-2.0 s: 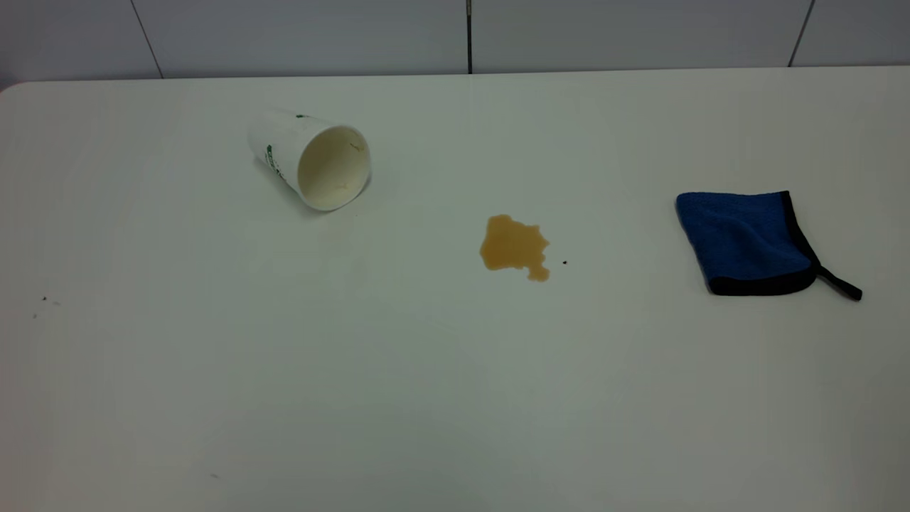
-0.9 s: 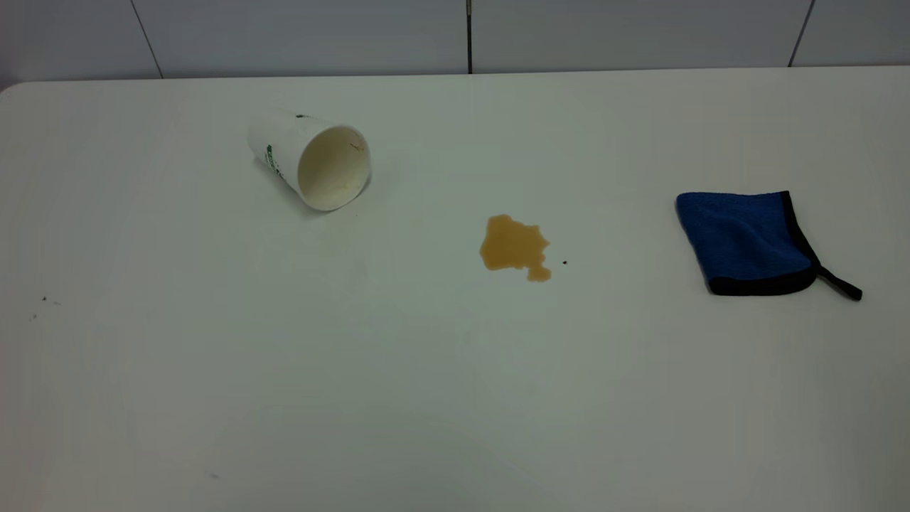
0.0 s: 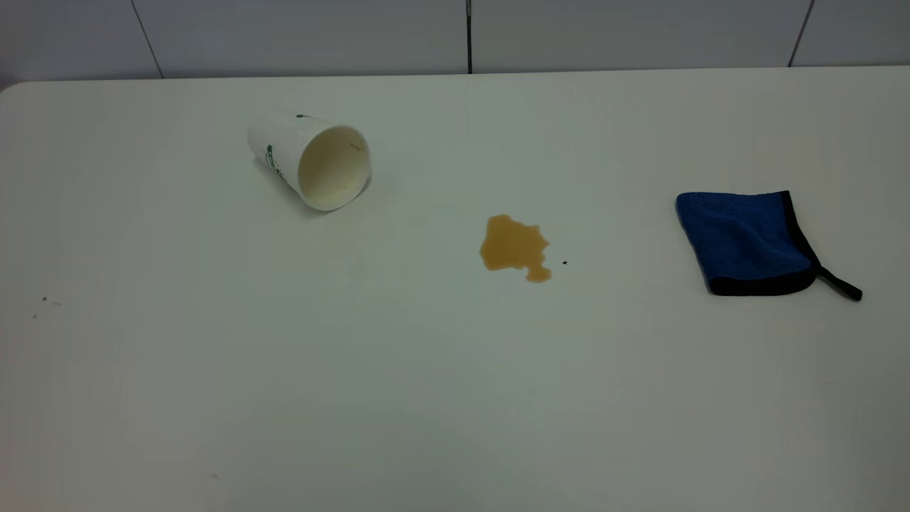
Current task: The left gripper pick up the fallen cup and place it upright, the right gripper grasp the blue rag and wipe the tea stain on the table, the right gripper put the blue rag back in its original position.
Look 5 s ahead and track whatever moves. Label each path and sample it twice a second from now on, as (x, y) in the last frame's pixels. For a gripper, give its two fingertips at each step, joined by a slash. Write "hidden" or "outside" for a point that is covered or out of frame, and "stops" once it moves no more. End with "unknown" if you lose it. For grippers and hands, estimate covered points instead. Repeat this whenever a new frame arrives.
white paper cup: (311, 161) (311, 161) (311, 161) (311, 161) (311, 159) (309, 152) (307, 145) (310, 134) (331, 113) (334, 135) (331, 162)
robot's left gripper: outside outside (102, 56)/(171, 89) (284, 69)/(331, 115) (297, 100)/(339, 144) (271, 104)/(311, 148) (267, 116)/(305, 156) (268, 109)/(269, 110) (304, 97)/(305, 98) (292, 139)/(293, 139) (287, 165)/(288, 165)

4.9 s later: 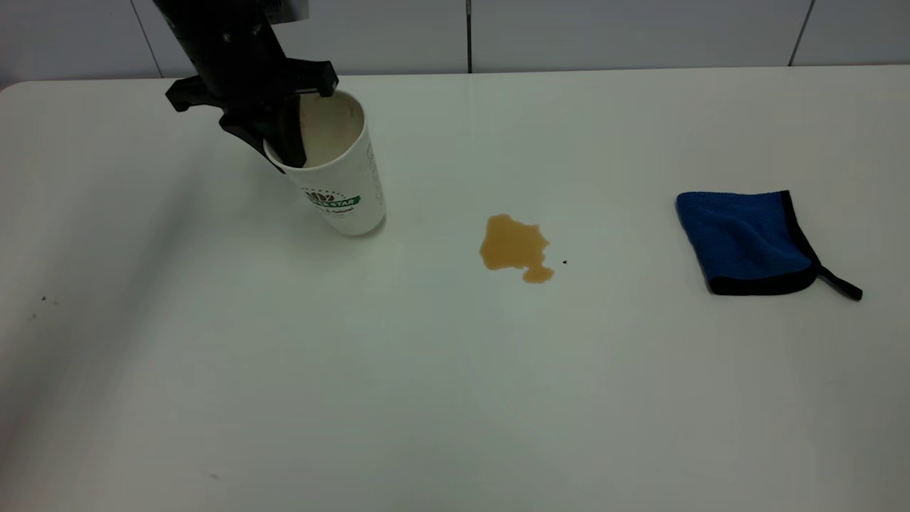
robot's left gripper: (295, 164)/(297, 164) (283, 174)/(286, 174) (276, 179)/(314, 176) (292, 79)/(344, 72) outside outside outside outside outside outside outside

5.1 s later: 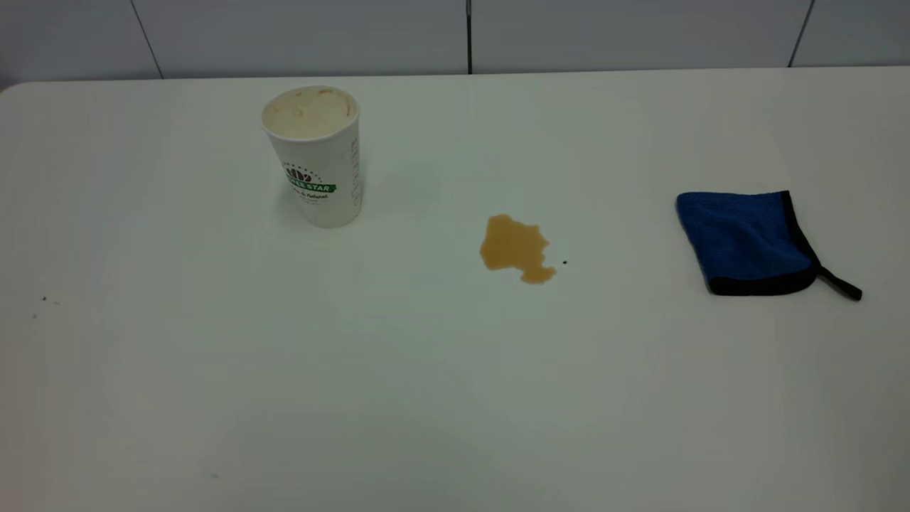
blue rag with black trim: (751, 245) (751, 245) (751, 245) (751, 245) (751, 245) (750, 244) (735, 237) (636, 222) (573, 220) (561, 227) (556, 235)
robot's right gripper: outside outside outside outside (757, 141)/(819, 135) (714, 202)/(763, 193) (722, 242)/(759, 231) (624, 215)/(627, 213) (481, 271)/(484, 268) (600, 285)/(603, 282) (527, 234)/(530, 231)

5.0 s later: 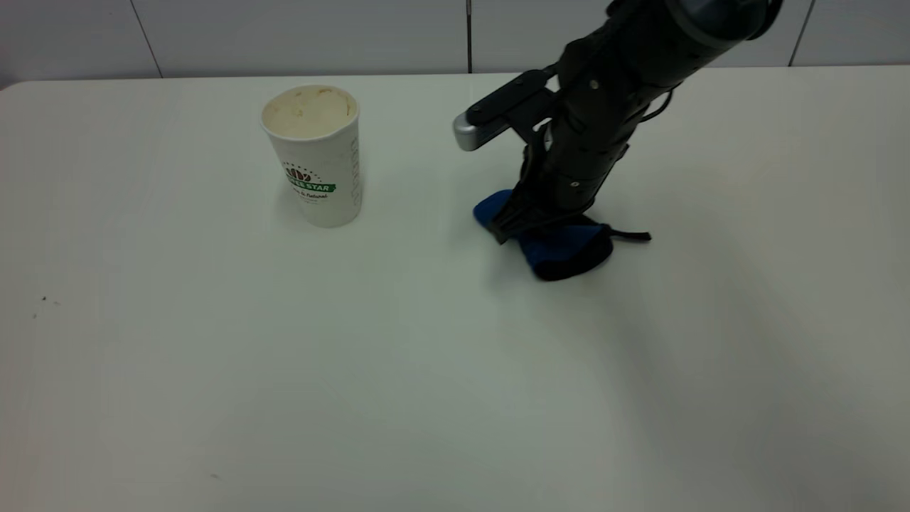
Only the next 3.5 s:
blue rag with black trim: (550, 235) (626, 236) (701, 237) (744, 238) stops
robot's right gripper: (535, 228)/(538, 226) (599, 281)/(603, 279) (731, 234)/(739, 232) (748, 113)/(811, 104) outside outside outside outside

